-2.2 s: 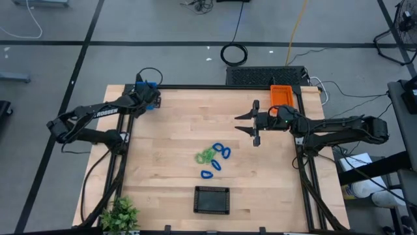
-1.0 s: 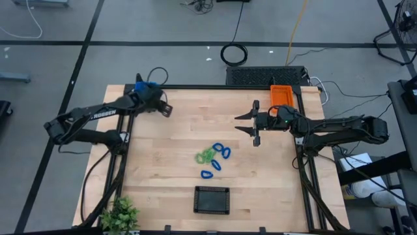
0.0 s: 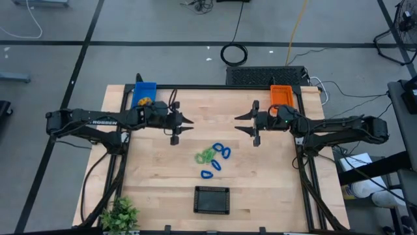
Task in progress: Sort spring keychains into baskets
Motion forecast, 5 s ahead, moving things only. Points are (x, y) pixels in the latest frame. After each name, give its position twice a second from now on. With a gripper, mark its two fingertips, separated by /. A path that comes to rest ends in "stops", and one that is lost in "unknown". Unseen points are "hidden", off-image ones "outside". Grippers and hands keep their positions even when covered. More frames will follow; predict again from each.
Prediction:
blue spring keychain: (226, 153) (226, 153) (226, 153) (226, 153) (224, 153) (224, 153) (223, 154) (223, 155) (224, 148) (229, 138) (237, 118)
robot's right gripper: (235, 126)/(235, 119) (229, 151)/(228, 143) (231, 160)/(229, 153) (231, 158)/(228, 152) (229, 158)/(226, 153) (227, 160)/(224, 154) (226, 159)/(225, 157) (226, 158)/(226, 157) (225, 152)/(225, 152) (229, 142)/(229, 142) (236, 122)/(236, 122)

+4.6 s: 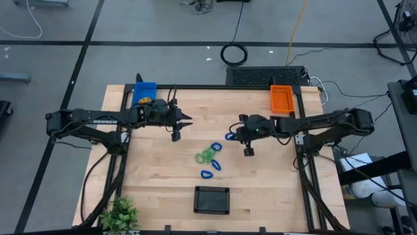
blue spring keychain: (231, 136) (239, 114) hidden hidden hidden hidden hidden hidden hidden (275, 102) (275, 102)
robot's right gripper: (230, 140)/(230, 139) (238, 118)/(238, 118) (245, 104)/(245, 104) (268, 87)/(268, 86) (280, 84)/(280, 84) (278, 91)/(278, 91) (277, 91)/(279, 90) (275, 92)/(280, 90) (245, 107)/(247, 103) (235, 138)/(235, 131) (219, 153)/(218, 145)

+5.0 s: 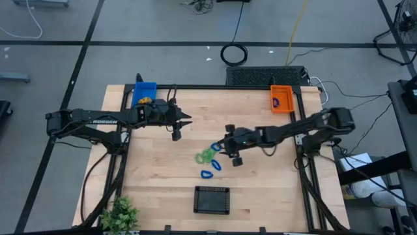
blue spring keychain: (216, 147) (216, 147) (216, 147) (216, 147) (217, 147) (217, 146) (217, 146) (218, 143) (225, 135) (241, 118) (255, 101)
robot's right gripper: (219, 153)/(218, 145) (218, 154)/(217, 147) (219, 154)/(217, 148) (219, 154)/(218, 149) (218, 152)/(217, 150) (217, 149)/(217, 149) (217, 149)/(217, 149) (217, 149)/(217, 149) (222, 138)/(222, 138) (237, 125)/(237, 125) (254, 103)/(255, 103)

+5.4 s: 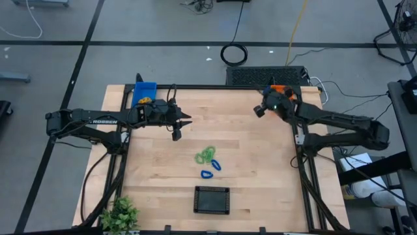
robot's right gripper: (264, 94)/(264, 94) (281, 95)/(281, 95) (281, 98)/(282, 98) (280, 98)/(283, 97) (279, 99)/(284, 97) (262, 101)/(266, 99) (245, 111)/(246, 107) (238, 119)/(238, 115) (236, 135)/(236, 130) (235, 147)/(233, 142) (227, 160)/(226, 154)

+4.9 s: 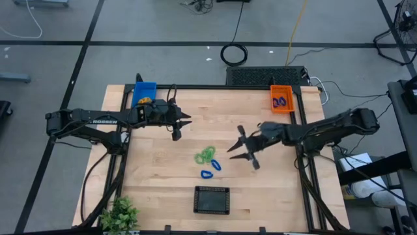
blue spring keychain: (207, 174) (207, 174) (207, 174) (206, 174) (206, 173) (206, 172) (206, 172) (205, 172) (205, 172) (217, 165) (228, 157)
robot's right gripper: (230, 157)/(228, 152) (220, 166)/(218, 161) (211, 177)/(209, 173) (209, 168)/(207, 164) (206, 179)/(204, 174) (206, 176)/(205, 172) (208, 172)/(208, 171) (205, 173)/(205, 172) (205, 174)/(205, 174) (206, 174)/(206, 174) (218, 166)/(218, 166)

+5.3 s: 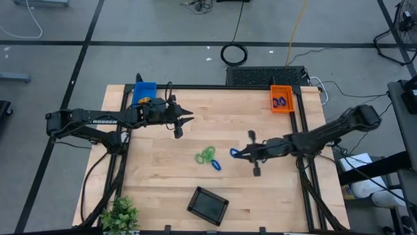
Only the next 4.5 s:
blue spring keychain: (235, 153) (249, 149) (252, 143) (256, 129) (268, 114) (283, 106) (290, 99) (291, 92) hidden hidden
robot's right gripper: (233, 156)/(233, 156) (248, 152)/(248, 152) (252, 149)/(252, 149) (254, 132)/(254, 132) (266, 115)/(266, 115) (279, 110)/(279, 110) (283, 101)/(283, 101) (291, 90)/(291, 90) (285, 89)/(285, 89) (282, 92)/(282, 92)

